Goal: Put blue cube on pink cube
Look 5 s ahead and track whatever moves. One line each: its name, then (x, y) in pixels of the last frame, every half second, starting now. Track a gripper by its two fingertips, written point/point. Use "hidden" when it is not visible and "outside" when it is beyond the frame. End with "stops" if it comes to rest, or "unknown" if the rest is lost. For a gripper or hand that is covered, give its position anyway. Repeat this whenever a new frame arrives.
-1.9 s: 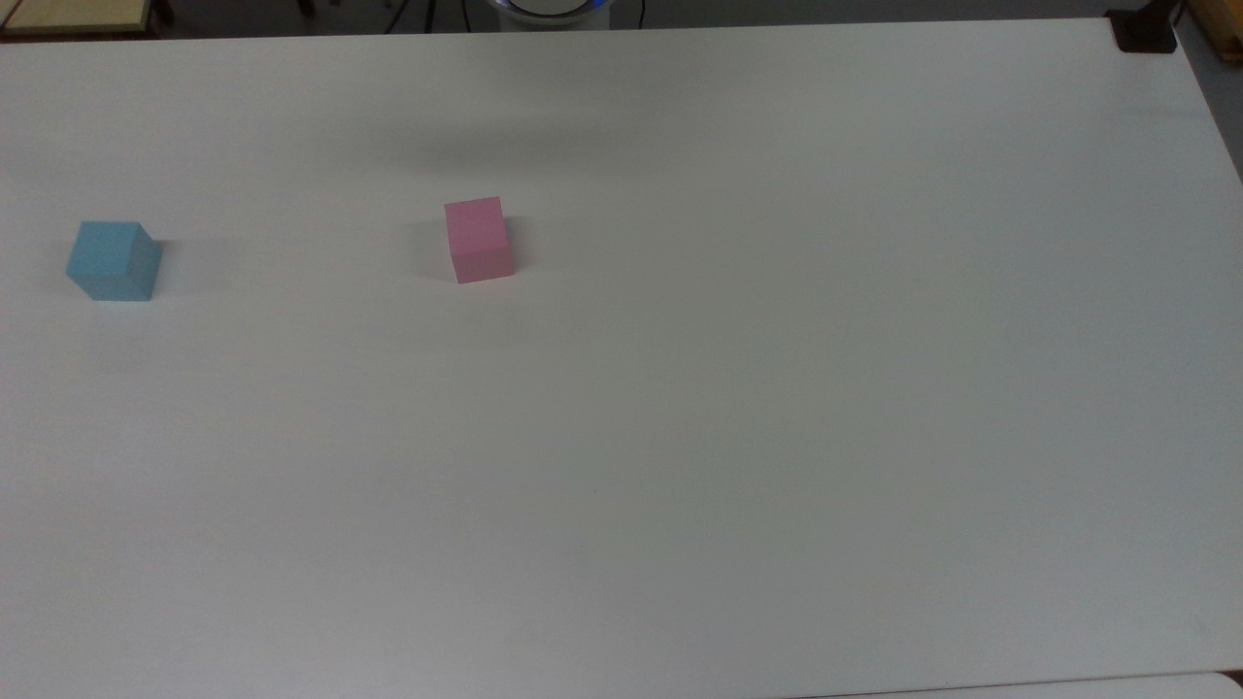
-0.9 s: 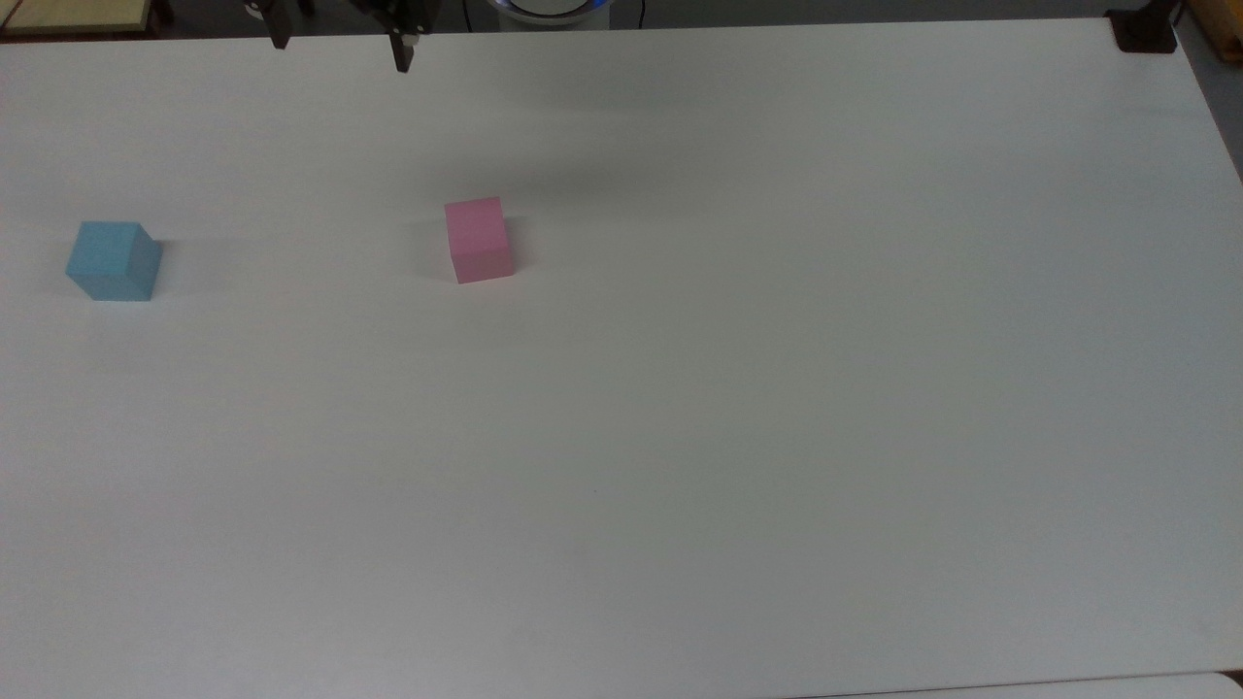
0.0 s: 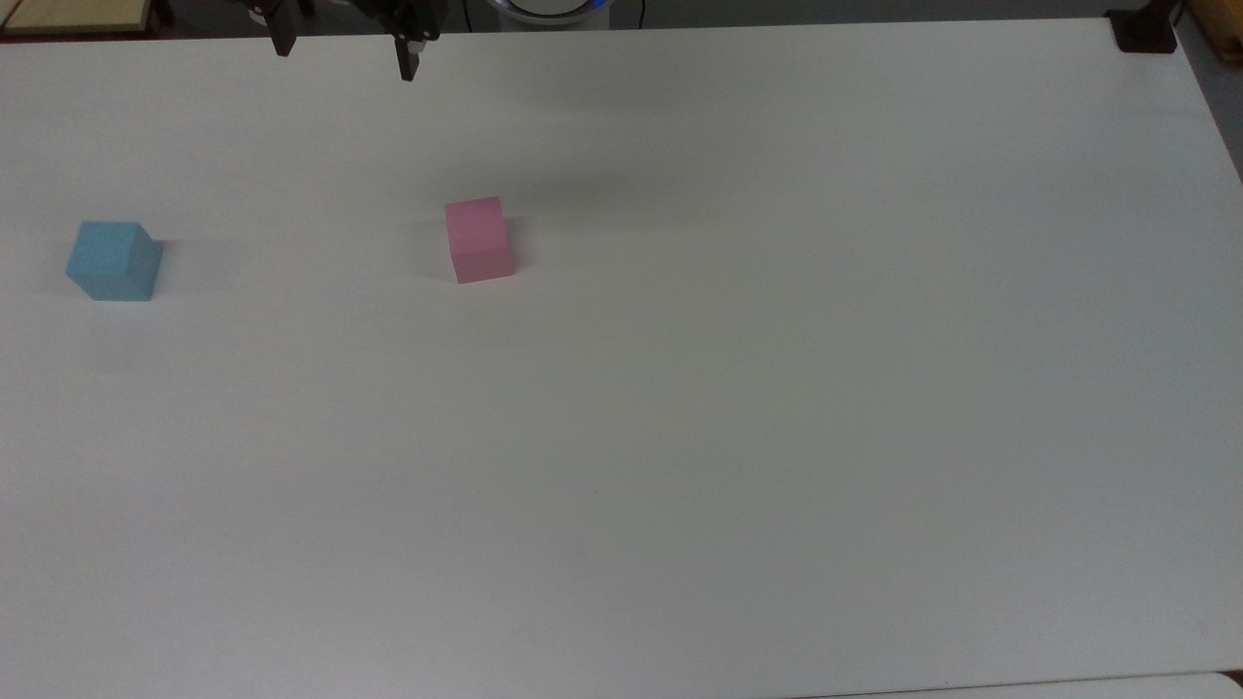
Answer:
black two-finger gripper: (284, 54)/(408, 78) (271, 45)/(395, 76) (303, 39)/(428, 63) (346, 34)/(472, 47) (373, 34)/(499, 36) (377, 35)/(503, 33) (353, 29)/(478, 30) (237, 29)/(357, 29) (135, 88)/(244, 96) (78, 121)/(180, 134) (54, 170)/(152, 185)

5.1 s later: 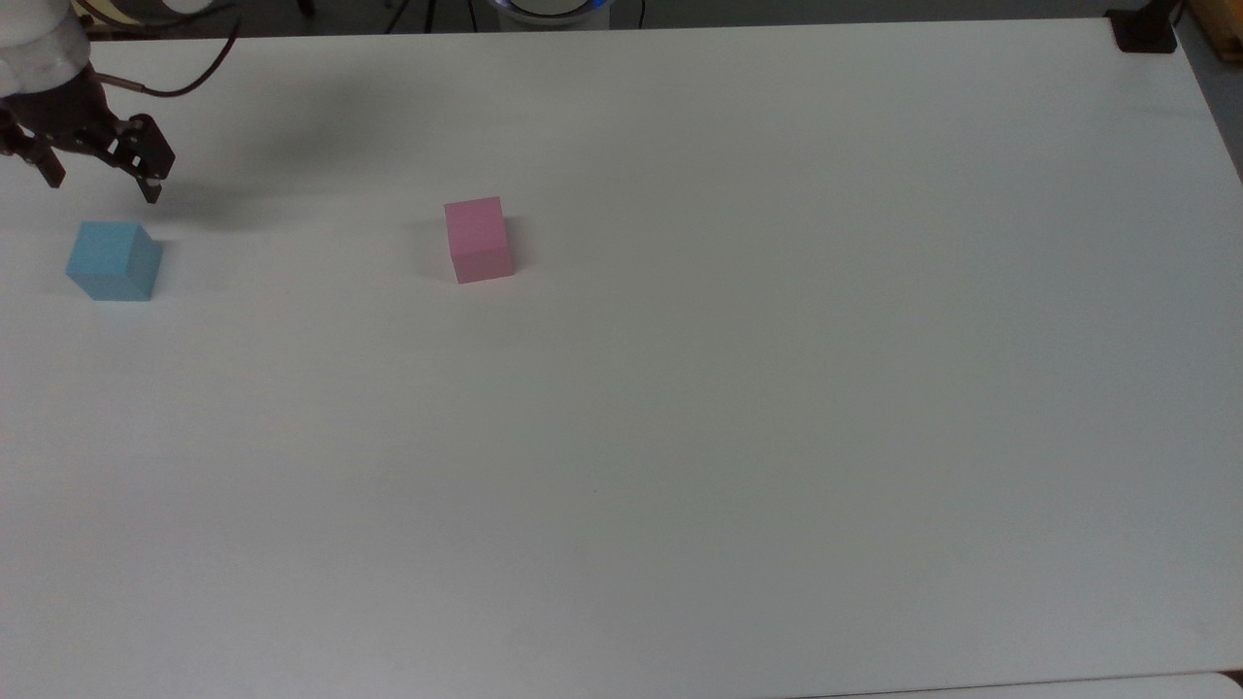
blue cube: (115, 260) (115, 260) (113, 260) (100, 261) (96, 257) (143, 193) (300, 138) (414, 105) (459, 117) (467, 154) (468, 178)
black two-finger gripper: (54, 184)/(152, 200) (53, 215)/(147, 234) (52, 228)/(142, 247) (59, 233)/(126, 251) (60, 224)/(118, 243) (103, 160)/(167, 174) (254, 106)/(326, 115) (367, 79)/(441, 80) (416, 97)/(485, 96) (431, 136)/(488, 137) (435, 159)/(488, 161)

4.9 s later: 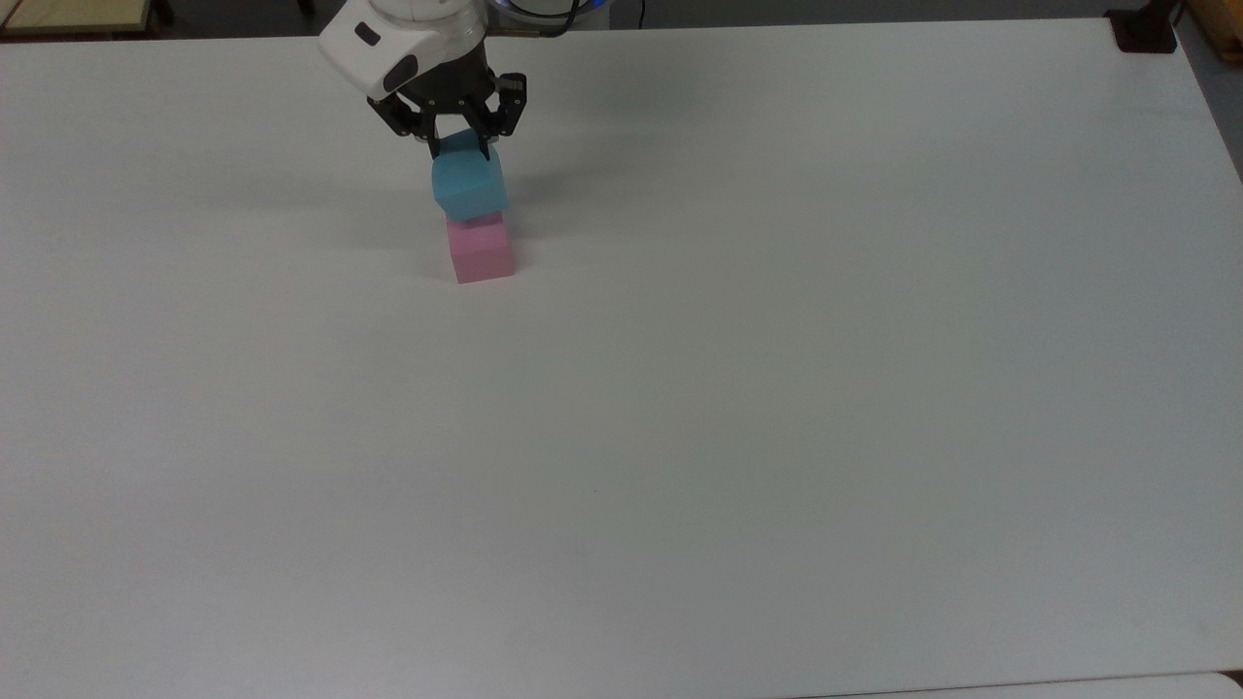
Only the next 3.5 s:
black two-finger gripper: (435, 155)/(488, 157) (437, 167)/(488, 169) (426, 172)/(492, 176) (413, 170)/(497, 175) (369, 133)/(470, 144) (291, 23)/(406, 43) outside outside

